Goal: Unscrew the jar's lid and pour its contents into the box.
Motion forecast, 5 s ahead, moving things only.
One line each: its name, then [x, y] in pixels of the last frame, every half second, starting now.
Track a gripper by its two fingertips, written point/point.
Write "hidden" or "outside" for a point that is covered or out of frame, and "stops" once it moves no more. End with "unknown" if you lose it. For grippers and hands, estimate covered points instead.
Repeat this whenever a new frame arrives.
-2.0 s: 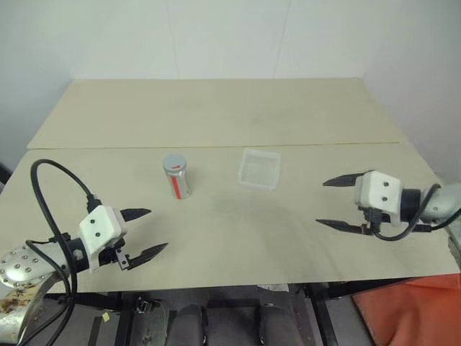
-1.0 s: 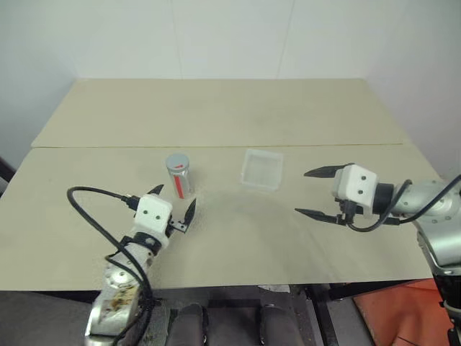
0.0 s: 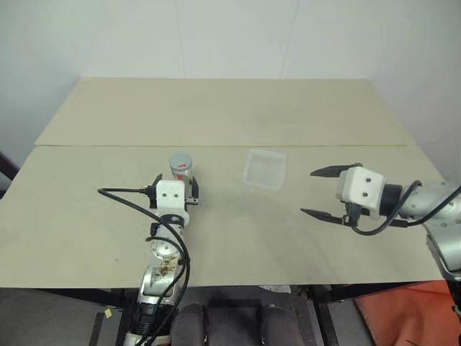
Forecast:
silver jar with red stripe: [183, 177] [193, 177] [206, 177] [218, 177] [227, 174] [231, 171] [232, 175] [233, 179] [238, 187] stops
gray lid with red mark: [180, 161] [191, 161] [205, 161] [219, 161] [228, 157] [233, 154] [234, 159] [235, 164] [241, 172] stops
left gripper: [161, 173]/[194, 176] [178, 172]/[204, 176] [195, 171]/[216, 178] [212, 170]/[228, 180] [221, 165]/[236, 177] [225, 163]/[239, 176] [226, 168]/[240, 180] [227, 172]/[241, 185] [233, 180]/[250, 192] stops
right gripper: [310, 174]/[300, 209] [292, 162]/[278, 194] [269, 147]/[248, 176] [246, 132]/[219, 157] [239, 136]/[213, 156] [238, 141]/[216, 156] [237, 145]/[218, 163] [236, 150]/[219, 169] [233, 158]/[231, 185] [225, 160]/[230, 187] [231, 159]/[233, 192]

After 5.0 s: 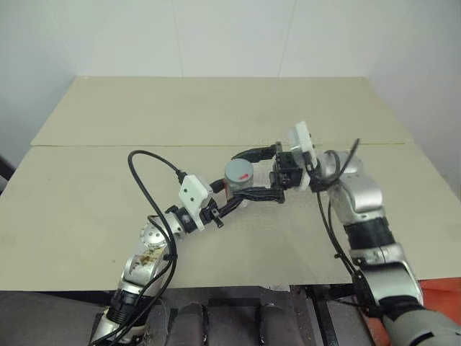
silver jar with red stripe: [238, 185] [237, 181] [236, 177] [236, 177] [236, 177] [233, 177] [228, 174] [233, 178] [238, 180] stops
gray lid with red mark: [239, 171] [238, 166] [237, 161] [238, 161] [238, 162] [235, 161] [230, 160] [236, 164] [240, 165] stops
left gripper: [231, 179]/[247, 192] [230, 176]/[245, 190] [228, 169]/[245, 181] [229, 169]/[244, 184] [229, 171]/[243, 185] [226, 169]/[242, 181] [222, 167]/[240, 179] [228, 172]/[245, 183] [231, 172]/[248, 184] [232, 175]/[248, 187] [233, 176]/[249, 188]
right gripper: [231, 159]/[233, 192] [236, 141]/[211, 170] [250, 143]/[219, 164] [243, 147]/[220, 164] [241, 149]/[222, 167] [230, 148]/[224, 172] [220, 147]/[224, 174] [218, 144]/[225, 177] [233, 130]/[230, 170] [231, 136]/[217, 170] [233, 138]/[215, 168]

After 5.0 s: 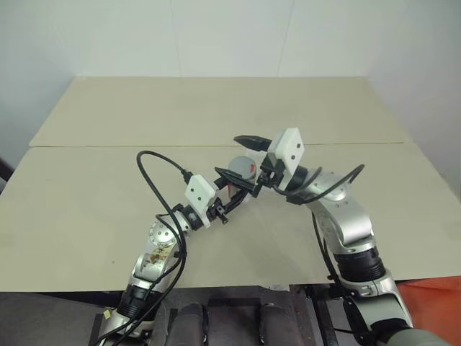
right gripper: [233, 138]/[215, 168] [247, 147]/[228, 176] [254, 152]/[235, 183] [250, 153]/[231, 186] [239, 141]/[219, 171] [246, 146]/[225, 173] [261, 151]/[239, 178] [266, 152]/[246, 182] [254, 153]/[238, 185] [248, 155]/[234, 182] [243, 156]/[230, 179]

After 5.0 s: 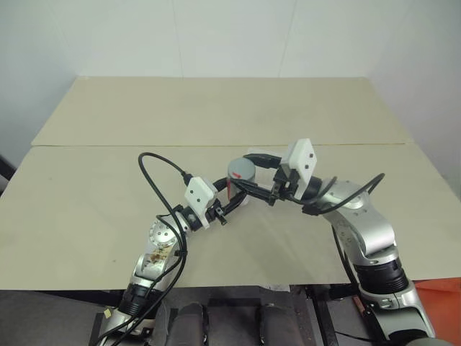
silver jar with red stripe: [240, 183] [239, 182] [236, 183] [230, 174] [228, 165] [238, 148] [249, 137] [254, 128] [254, 135] [240, 135] [263, 129]
gray lid with red mark: [241, 169] [241, 167] [285, 164] [318, 225] [321, 225] [324, 227] [325, 228] [326, 228] [326, 228] [328, 228] [330, 230]
left gripper: [233, 177]/[249, 189] [232, 176]/[248, 188] [230, 176]/[246, 187] [223, 168]/[238, 180] [221, 160]/[237, 171] [234, 143]/[247, 151] [249, 133]/[258, 136] [256, 125]/[263, 125] [256, 129]/[261, 138] [241, 128]/[243, 138] [264, 125]/[273, 125]
right gripper: [243, 156]/[230, 179] [243, 154]/[229, 176] [290, 153]/[271, 169] [323, 215]/[303, 224] [335, 196]/[311, 214] [337, 186]/[311, 206] [337, 184]/[309, 204] [339, 181]/[310, 200] [336, 180]/[308, 199] [333, 179]/[305, 197] [333, 186]/[305, 204]

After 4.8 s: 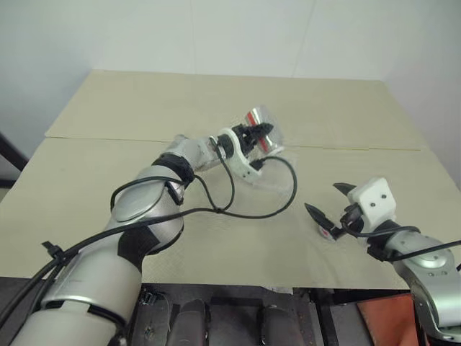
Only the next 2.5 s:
silver jar with red stripe: [264, 131] [262, 127] [230, 147] [205, 169] [210, 178] [207, 178]
gray lid with red mark: [330, 230] [330, 230] [327, 228] [325, 227] [323, 227] [319, 225]
small brown pellet: hidden [259, 179] [256, 178] [254, 178] [252, 180] [249, 180]
left gripper: [265, 126]/[274, 127] [263, 123]/[271, 122] [226, 143]/[238, 145] [198, 165]/[215, 169] [203, 174]/[220, 184] [194, 190]/[218, 202]
right gripper: [333, 185]/[305, 203] [333, 188]/[305, 206] [330, 186]/[302, 205] [324, 183]/[297, 202] stops

